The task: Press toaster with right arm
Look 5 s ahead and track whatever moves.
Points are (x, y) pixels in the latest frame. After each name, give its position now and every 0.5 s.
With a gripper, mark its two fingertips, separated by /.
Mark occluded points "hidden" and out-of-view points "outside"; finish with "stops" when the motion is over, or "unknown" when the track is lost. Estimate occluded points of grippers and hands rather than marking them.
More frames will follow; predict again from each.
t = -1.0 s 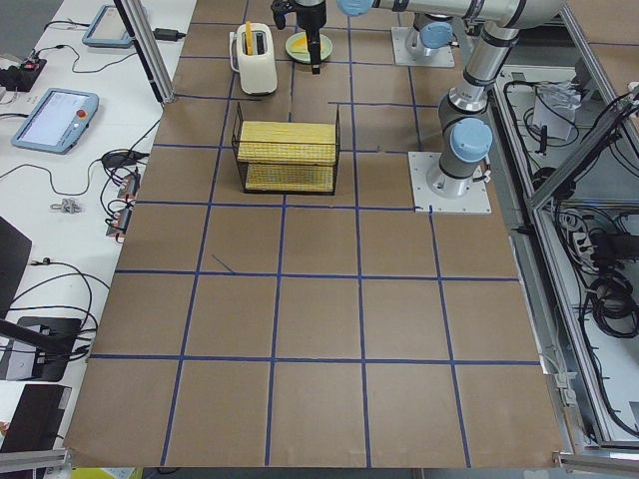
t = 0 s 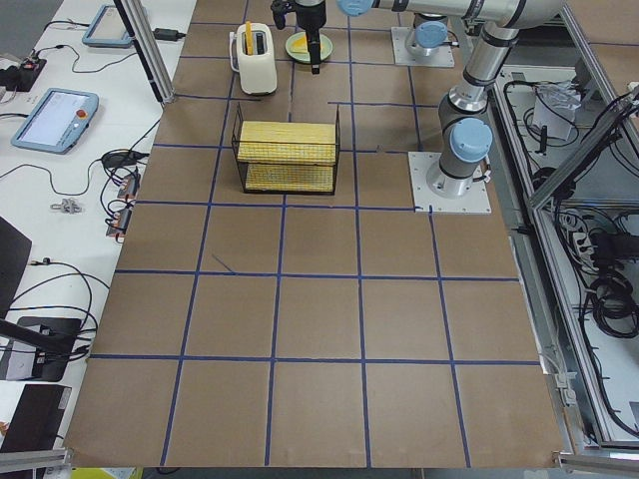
left gripper: outside outside (257, 6)/(258, 6) (253, 13)/(255, 13) (250, 20)/(252, 20) (250, 24)/(252, 24) (251, 28)/(253, 28) (249, 32)/(251, 32) (247, 35)/(249, 35) (241, 27)/(243, 27) (238, 23)/(240, 23)

